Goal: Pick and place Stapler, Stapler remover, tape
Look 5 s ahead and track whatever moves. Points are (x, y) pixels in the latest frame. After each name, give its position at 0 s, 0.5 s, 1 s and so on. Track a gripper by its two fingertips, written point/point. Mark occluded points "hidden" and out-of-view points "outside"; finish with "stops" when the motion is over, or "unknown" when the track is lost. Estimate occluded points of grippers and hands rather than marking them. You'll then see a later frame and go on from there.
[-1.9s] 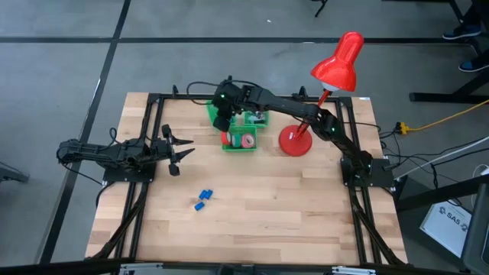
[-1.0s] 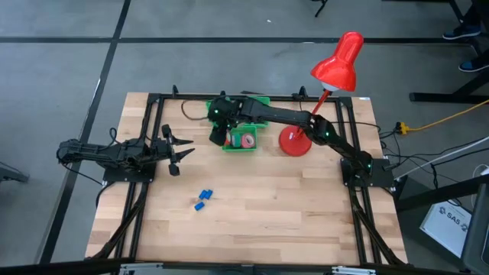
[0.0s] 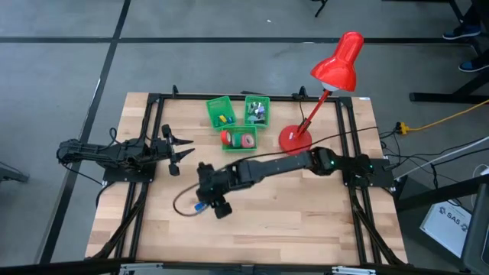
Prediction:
robot's right gripper: (204, 200)/(200, 191) (204, 202)/(199, 193) (210, 202)/(205, 194) (211, 201)/(207, 196) (212, 198)/(210, 194) (211, 187)/(210, 183) (210, 162)/(209, 158) (210, 127)/(210, 124) (216, 107)/(218, 104) (215, 112)/(220, 106) (232, 136)/(238, 128)

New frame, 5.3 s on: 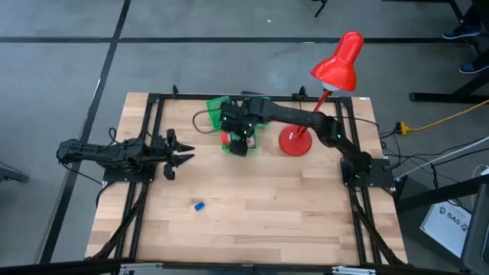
robot's left gripper: (194, 148)/(194, 154) (194, 148)/(194, 154) (195, 151)/(195, 157) (195, 151)/(195, 156) (194, 146)/(194, 152) (206, 147)/(207, 153) (212, 148)/(213, 154) (198, 152)/(200, 157) (196, 154)/(198, 159) (196, 152)/(199, 158) (187, 157)/(190, 162)
robot's right gripper: (237, 145)/(240, 133) (240, 166)/(240, 151) (247, 171)/(247, 156) (268, 173)/(270, 159) (284, 170)/(284, 156) (297, 161)/(298, 146) (299, 153)/(302, 139) (298, 165)/(298, 152) (301, 166)/(300, 151) (300, 161)/(301, 148) (300, 161)/(301, 148)

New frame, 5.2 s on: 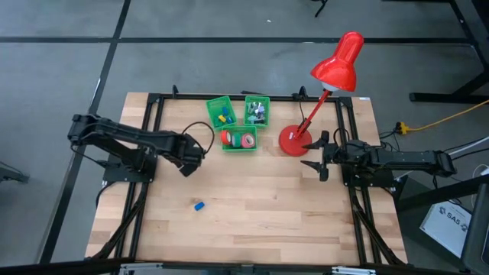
small blue block: hidden hidden hidden hidden hidden (177, 149) (181, 153) (186, 157) hidden (203, 160) (204, 161)
robot's left gripper: (177, 153)/(181, 157) (179, 149)/(186, 157) (175, 155)/(183, 163) (178, 157)/(185, 165) (182, 144)/(188, 153) (177, 143)/(184, 150) (175, 150)/(184, 155) (185, 155)/(194, 159) (207, 155)/(213, 162) (205, 155)/(209, 164) (203, 155)/(206, 165)

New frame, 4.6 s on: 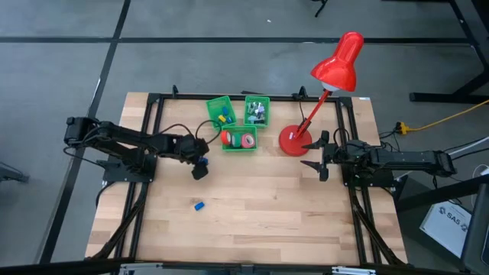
small blue block: (203, 160) (204, 161) (205, 162) hidden hidden hidden hidden (225, 111) stops
robot's left gripper: (204, 155)/(208, 164) (203, 156)/(205, 166) (203, 159)/(205, 164) (216, 146)/(217, 148) (220, 112)/(222, 114) (216, 107)/(222, 112) (227, 130)/(231, 136) (217, 171)/(220, 179) (202, 192)/(205, 201) (200, 198)/(203, 207) (199, 203)/(202, 211)

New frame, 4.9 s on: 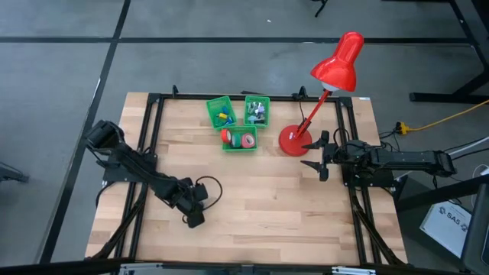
green basket with tape rolls: (239, 139) (239, 139) (239, 139) (239, 139) (239, 139) (239, 139) (238, 141) (235, 148) (233, 153) stops
robot's left gripper: (199, 202)/(202, 211) (199, 203)/(200, 208) (213, 194)/(214, 197) (234, 148)/(235, 151) (223, 108)/(226, 111) (224, 110)/(228, 113) (221, 146)/(224, 150) (211, 156)/(212, 161) (202, 157)/(202, 162) (194, 154)/(194, 159) (194, 153)/(194, 158)

